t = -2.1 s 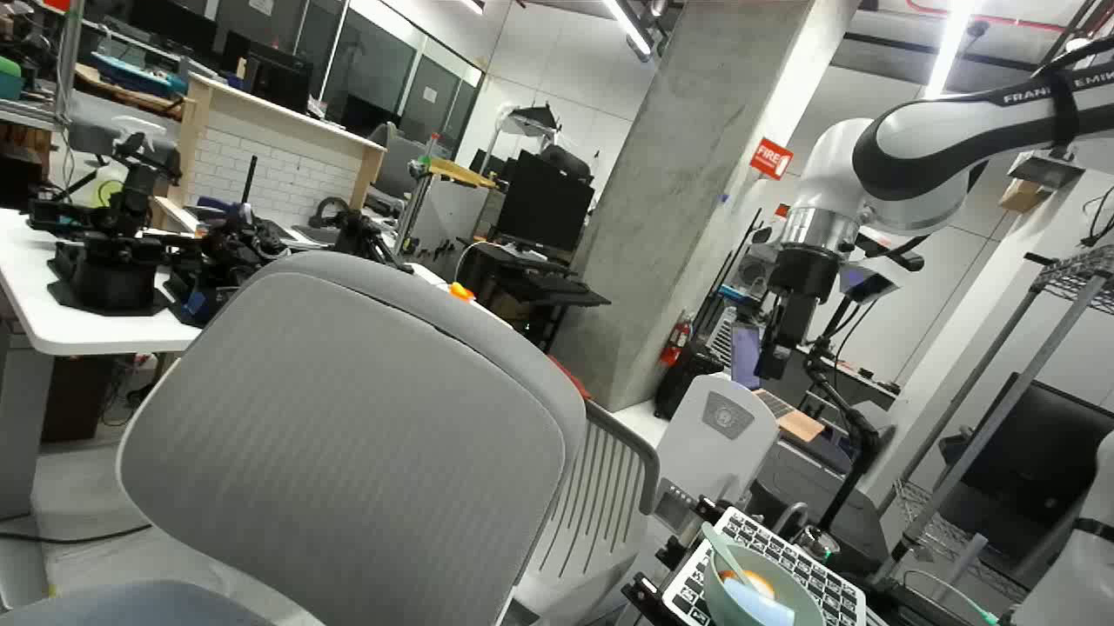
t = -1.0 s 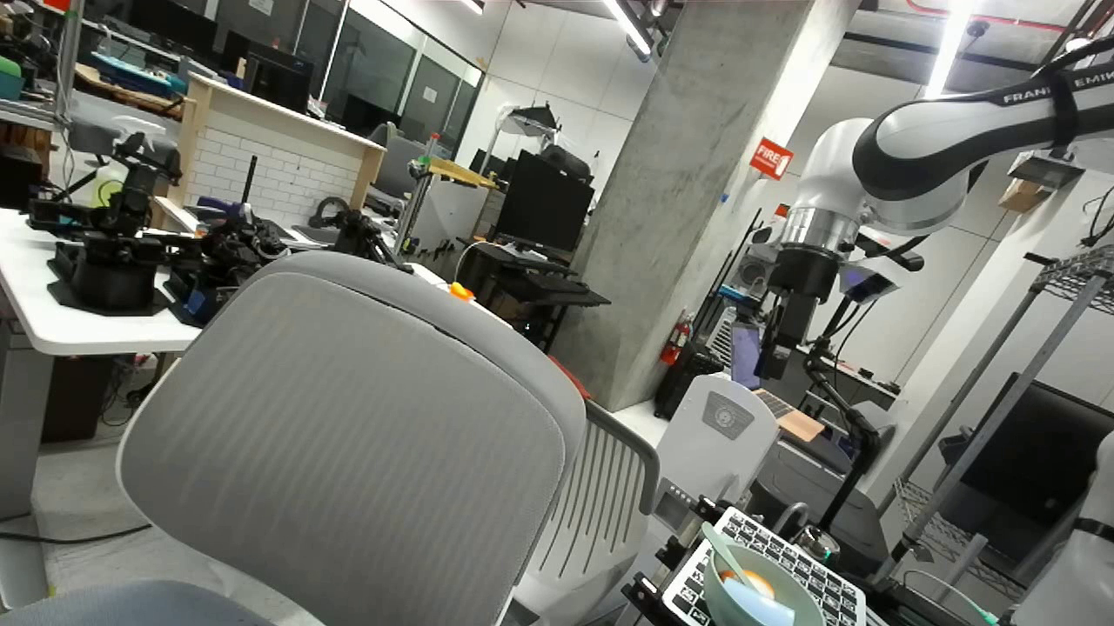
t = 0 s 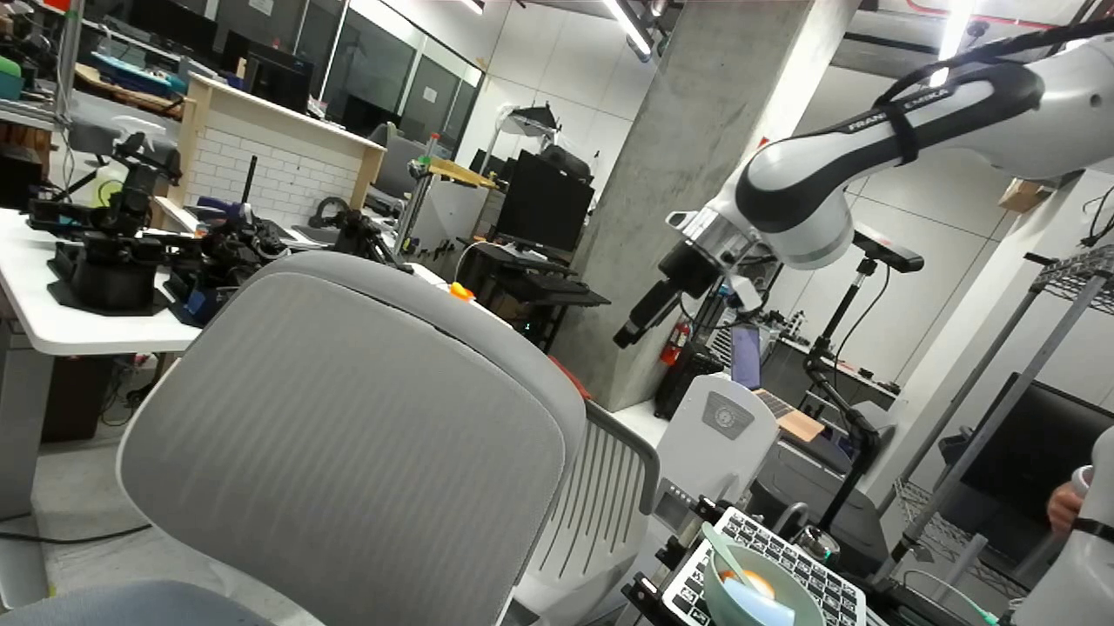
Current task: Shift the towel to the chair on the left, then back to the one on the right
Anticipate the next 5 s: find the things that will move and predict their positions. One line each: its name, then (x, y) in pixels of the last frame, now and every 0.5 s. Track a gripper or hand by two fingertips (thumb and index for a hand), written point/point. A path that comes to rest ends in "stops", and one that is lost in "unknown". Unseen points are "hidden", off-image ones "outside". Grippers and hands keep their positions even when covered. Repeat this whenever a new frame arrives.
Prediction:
red towel: (550, 384) (550, 384) (550, 384) (550, 373) (558, 307) (566, 237) (549, 223) (525, 224) (528, 198) (526, 208) (517, 235)
human hand: (1074, 485)/(1051, 503) (1058, 487)/(1032, 502) (1079, 487)/(1062, 501) (1091, 474)/(1078, 485) outside outside outside outside outside outside outside
gripper: (626, 341)/(616, 345) (559, 358)/(539, 366) (541, 367)/(527, 372) (546, 347)/(545, 348) (566, 291)/(564, 291) (588, 173)/(587, 172) (551, 134)/(550, 133) (531, 162)/(530, 161) (552, 112)/(551, 111) (544, 126)/(543, 124) (531, 161)/(530, 160)

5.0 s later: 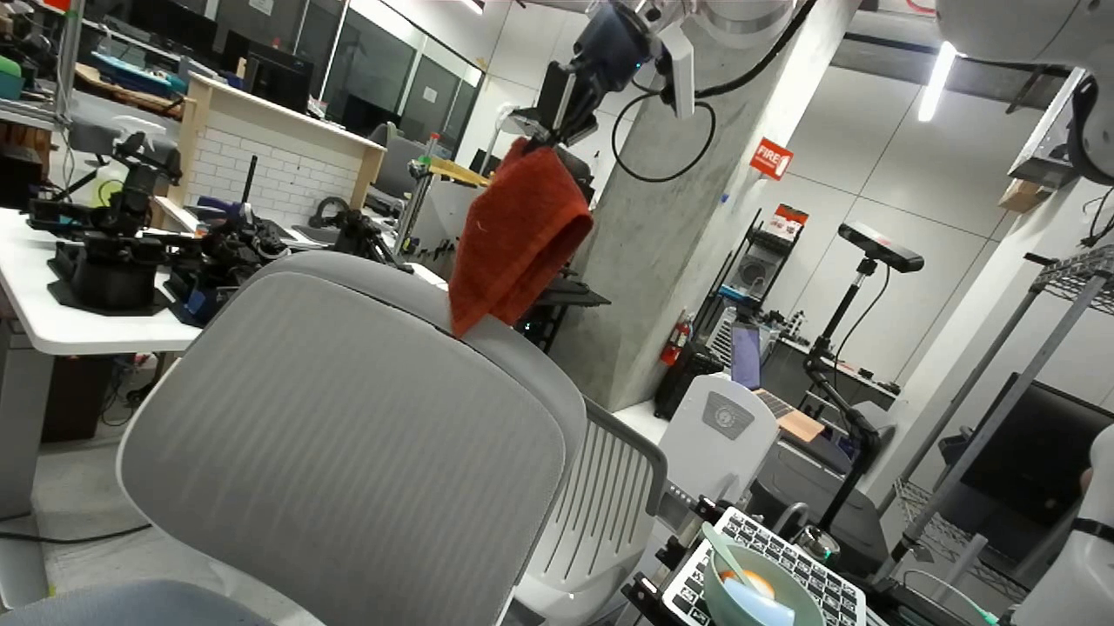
red towel: (517, 235) (509, 256) (450, 333) (432, 377) (432, 377) (433, 377) (434, 377) (443, 351) (468, 273) (496, 205) (533, 189)
gripper: (531, 161)/(530, 160) (525, 178)/(524, 176) (526, 186)/(517, 179) (537, 188)/(514, 168) (538, 247)/(508, 232) (540, 321)/(507, 318) (532, 342)/(512, 342) (522, 330)/(518, 330) (522, 266)/(520, 266) (554, 142)/(553, 141) (584, 127)/(583, 125)

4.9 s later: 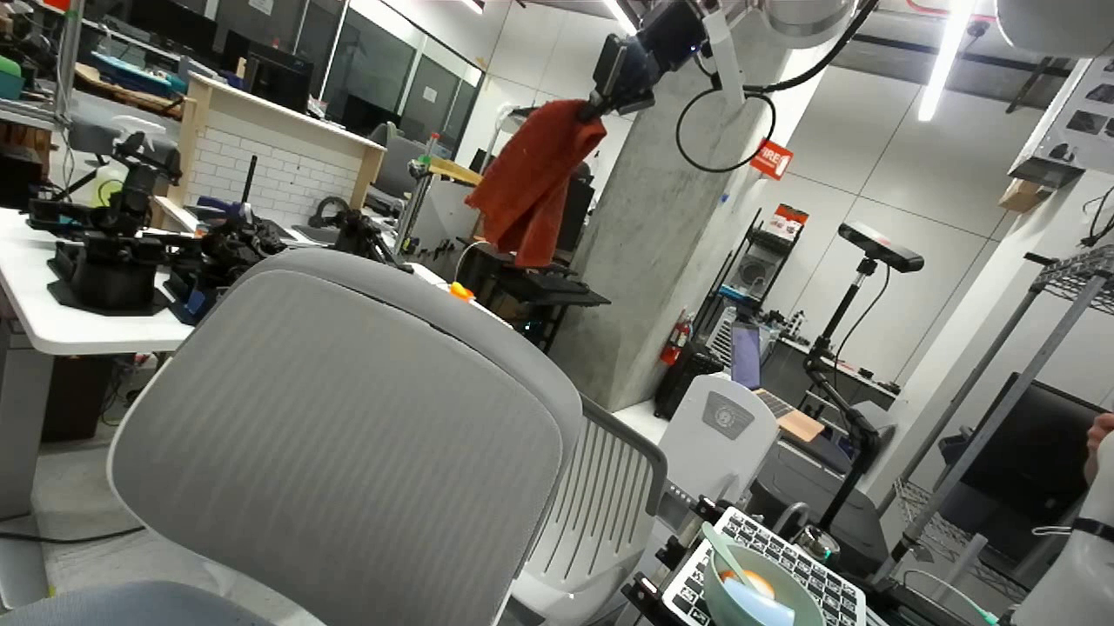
red towel: (534, 181) (527, 240) (526, 270) (553, 279) (569, 296) (576, 300) (582, 299) (567, 306) (561, 303) stops
human hand: (1105, 419)/(1091, 433) (1100, 443)/(1088, 457) outside outside (1104, 431)/(1090, 443) (1104, 438)/(1091, 450) (1105, 449)/(1094, 461) outside outside outside outside
gripper: (583, 122)/(582, 121) (572, 186)/(570, 185) (570, 209)/(568, 208) (601, 217)/(600, 216) (613, 240)/(612, 239) (623, 242)/(621, 242) (624, 245)/(623, 244) (610, 250)/(608, 249) (599, 250)/(598, 249) stops

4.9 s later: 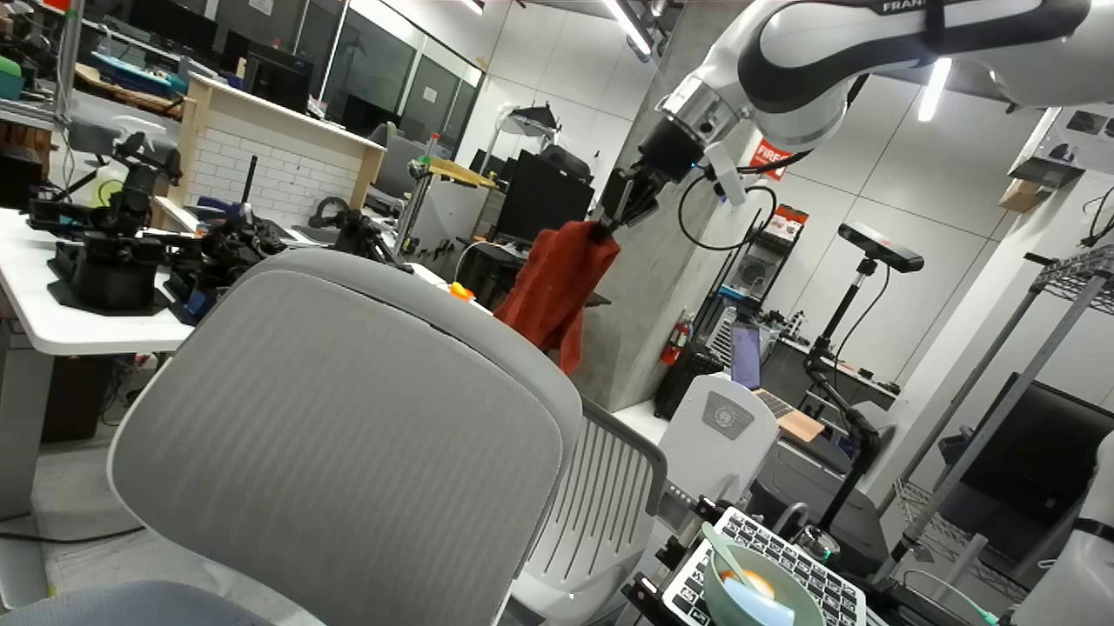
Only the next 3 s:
red towel: (554, 296) (549, 323) (546, 349) (543, 368) (542, 379) stops
gripper: (595, 240)/(594, 240) (585, 268)/(584, 267) (576, 301)/(574, 301) (569, 330)/(568, 330) (570, 338)/(565, 338) (584, 314)/(564, 313) (585, 320)/(561, 319)

